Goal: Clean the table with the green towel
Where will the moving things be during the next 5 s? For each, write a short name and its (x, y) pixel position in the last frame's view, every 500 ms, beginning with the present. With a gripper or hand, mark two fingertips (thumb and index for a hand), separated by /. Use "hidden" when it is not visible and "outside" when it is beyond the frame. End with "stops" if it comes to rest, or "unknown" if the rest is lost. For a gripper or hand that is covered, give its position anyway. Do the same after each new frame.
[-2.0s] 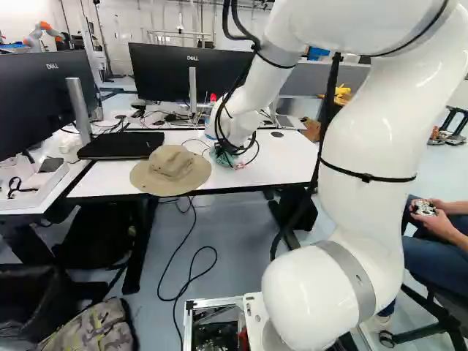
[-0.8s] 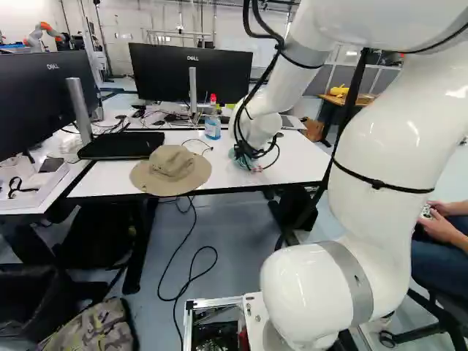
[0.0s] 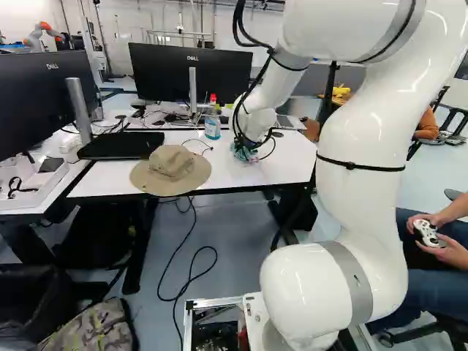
green towel: (243, 153) (242, 151) (241, 152) (241, 156) (241, 159) (241, 161) (242, 155) (243, 149) (238, 142) (234, 137) (233, 140)
white game controller: (427, 233) (427, 246) (429, 243) (429, 234) hidden hidden hidden hidden hidden hidden hidden
human hand on the left: (420, 219)/(409, 227) (429, 235)/(405, 236) (430, 232)/(409, 233) outside outside outside outside outside outside outside outside
human hand on the right: (438, 235)/(417, 243) (439, 247)/(417, 257) (441, 244)/(418, 254) (437, 230)/(418, 243) outside outside outside outside outside (434, 221)/(419, 232) (432, 220)/(416, 232)
robot's right gripper: (238, 153)/(244, 153) (238, 150)/(243, 150) (237, 153)/(243, 153) (237, 157)/(243, 157) (236, 159)/(242, 160) (234, 162)/(241, 163) (234, 163)/(241, 163) (237, 150)/(244, 151) (235, 141)/(241, 141) (230, 139)/(236, 140) (230, 144)/(236, 144)

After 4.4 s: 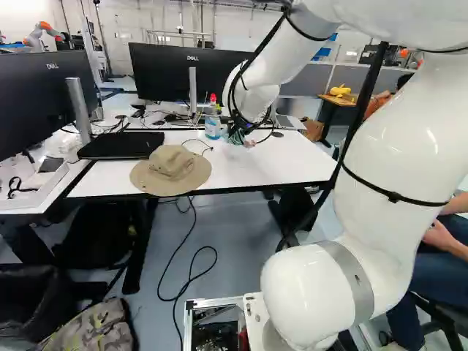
green towel: (234, 136) (233, 139) (233, 143) (232, 146) (232, 150) (232, 154) (232, 156) (229, 156) (223, 155) (218, 160) (220, 165)
human hand on the right: (434, 221)/(420, 232) (432, 220)/(416, 232) (430, 220)/(413, 232) (428, 219)/(410, 231) (426, 219)/(406, 230) (425, 219)/(404, 228) (426, 218)/(404, 227) (427, 218)/(405, 226) (429, 218)/(406, 225) (431, 217)/(411, 226) outside
robot's right gripper: (231, 138)/(237, 139) (230, 143)/(236, 144) (230, 144)/(236, 144) (229, 145)/(235, 146) (228, 151)/(234, 151) (228, 154)/(234, 155) (228, 156)/(234, 156) (228, 156)/(233, 156) (219, 155)/(225, 155) (215, 160)/(221, 160) (215, 167)/(221, 166)

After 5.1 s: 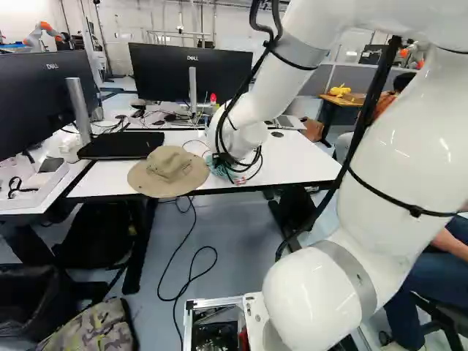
green towel: (220, 166) (230, 164) (240, 163) (244, 159) (235, 157) (232, 158) (234, 161) (236, 165) (241, 164) (249, 162) (244, 156)
human hand on the right: outside outside (433, 223)/(419, 232) (425, 219)/(412, 230) (427, 218)/(408, 225) outside outside outside outside (434, 223)/(419, 232) (426, 216)/(409, 224)
robot's right gripper: (216, 168)/(223, 167) (227, 168)/(234, 168) (237, 165)/(243, 165) (239, 159)/(245, 159) (231, 156)/(237, 156) (222, 157)/(228, 157) (221, 163)/(227, 163) (228, 167)/(234, 167) (239, 167)/(245, 167) (244, 162)/(250, 163) (240, 157)/(245, 157)

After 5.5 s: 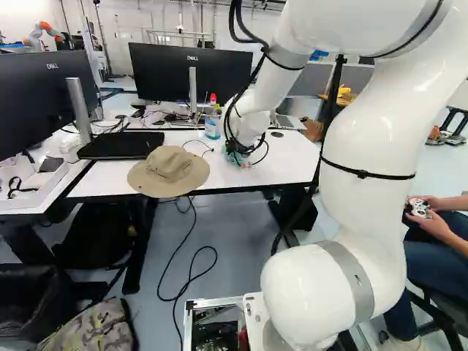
green towel: (235, 155) (224, 156) (224, 153) (224, 151) (225, 153) (229, 160) (232, 163) (235, 160) (237, 156) (237, 149) (233, 147)
white game controller: (418, 208) (418, 205) (418, 207) hidden hidden hidden hidden hidden hidden hidden (446, 226)
human hand on the right: (429, 211)/(407, 215) (429, 207)/(407, 211) (428, 208)/(408, 216) outside outside outside outside outside outside outside (454, 224)/(437, 235)
robot's right gripper: (230, 155)/(236, 155) (220, 156)/(226, 156) (220, 152)/(226, 153) (220, 151)/(227, 151) (221, 156)/(228, 156) (223, 162)/(230, 162) (225, 167)/(232, 167) (225, 167)/(232, 167) (231, 157)/(238, 157) (232, 149)/(239, 150) (229, 150)/(235, 150)

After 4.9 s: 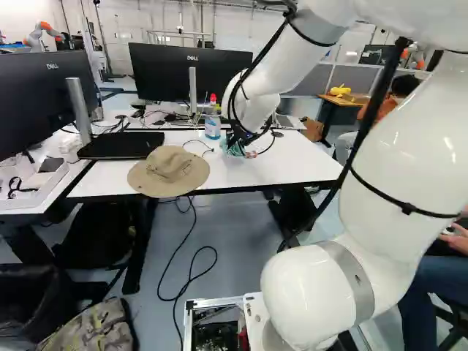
green towel: (233, 147) (231, 149) (229, 151) (227, 153) (228, 155) (228, 156) (228, 156) (224, 156) (222, 159) (230, 159) (232, 155)
human hand on the right: (453, 224)/(438, 235) (454, 224)/(435, 234) (454, 224)/(432, 232) (455, 224)/(430, 231) (455, 224)/(430, 230) (455, 224)/(430, 230) (454, 223)/(431, 230) stops
robot's right gripper: (230, 149)/(236, 150) (223, 150)/(229, 150) (223, 153)/(229, 153) (223, 154)/(229, 154) (223, 157)/(229, 157) (223, 158)/(229, 158) (223, 159)/(229, 159) (220, 157)/(226, 157) (217, 161)/(223, 161) (227, 161)/(233, 161) (227, 157)/(233, 157)

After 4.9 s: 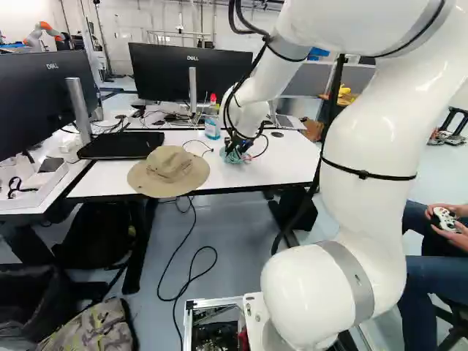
green towel: (233, 155) (226, 156) (231, 159) (232, 156) (233, 152) (234, 151) (236, 152) (238, 154) (241, 156) (250, 153) (261, 150)
white game controller: (445, 219) (448, 219) (448, 221) (448, 222) (450, 227) (458, 236) hidden hidden hidden hidden hidden
human hand on the left: (447, 211)/(427, 214) (448, 211)/(428, 214) (449, 213)/(429, 216) (449, 213)/(429, 217) (452, 217)/(436, 220) outside outside outside outside outside outside
robot's right gripper: (229, 157)/(235, 157) (221, 158)/(227, 158) (227, 161)/(233, 161) (228, 159)/(234, 159) (229, 154)/(235, 154) (229, 152)/(236, 152) (230, 153)/(237, 153) (232, 156)/(239, 157) (233, 158)/(240, 158) (243, 154)/(250, 154) (255, 150)/(261, 152)

